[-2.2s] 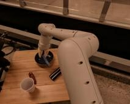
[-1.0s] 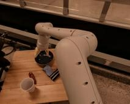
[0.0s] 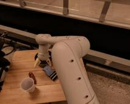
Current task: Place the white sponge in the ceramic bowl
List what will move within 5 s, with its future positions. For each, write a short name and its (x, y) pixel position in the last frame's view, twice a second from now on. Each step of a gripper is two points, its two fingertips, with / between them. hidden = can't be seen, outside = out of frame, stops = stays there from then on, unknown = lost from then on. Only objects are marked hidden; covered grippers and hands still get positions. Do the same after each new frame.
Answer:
blue-gray sponge: (48, 70) (48, 70) (48, 70) (48, 71) (48, 71) (47, 70) (47, 67) (48, 67) (49, 66) (51, 65) (52, 64)
dark ceramic bowl: (44, 58) (44, 58) (44, 58) (44, 58) (44, 58) (44, 58) (44, 56) stops
robot's right gripper: (35, 70)/(49, 68) (36, 69)/(50, 66) (40, 72)/(53, 70) (41, 72)/(53, 70) (45, 73)/(49, 72) (44, 72)/(48, 72) (43, 66)/(47, 65) (46, 59)/(49, 59) (47, 54)/(53, 54) (43, 54)/(55, 54) (43, 55)/(54, 55)

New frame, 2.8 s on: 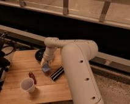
blue-gray sponge: (46, 68) (47, 67) (49, 66) (50, 65) (51, 65) (53, 64) (54, 63) (55, 62) (57, 62) (58, 61) (59, 60)
robot's right gripper: (43, 68)/(47, 67) (44, 62)/(48, 62) (48, 54)/(51, 54) (44, 55)/(54, 55) (43, 54)/(56, 54) (43, 54)/(50, 54) (40, 54)/(47, 54) (41, 53)/(55, 52) (48, 54)/(63, 54) (47, 54)/(62, 53) (47, 54)/(62, 54)

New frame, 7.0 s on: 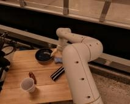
blue-gray sponge: (59, 60) (59, 60) (59, 60) (59, 60) (58, 60) (58, 60) (58, 60) (57, 60) (57, 55) (55, 50) (51, 48)
robot's right gripper: (52, 58)/(67, 58) (53, 58)/(67, 59) (52, 60)/(66, 60) (54, 60)/(68, 60) (56, 60)/(68, 60) (59, 61)/(64, 61) (60, 61)/(61, 61) (60, 60)/(61, 60) (59, 54)/(59, 54) (57, 48)/(58, 48) (53, 47)/(54, 47)

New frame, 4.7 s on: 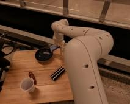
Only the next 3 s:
blue-gray sponge: (54, 48) (49, 49) (44, 50) (43, 51) (44, 52) (44, 53) (44, 53)
robot's right gripper: (56, 47)/(57, 47) (52, 48)/(53, 48) (48, 51)/(49, 51) (45, 50)/(51, 51) (43, 50)/(52, 51) (43, 50)/(51, 52) (41, 50)/(53, 52)

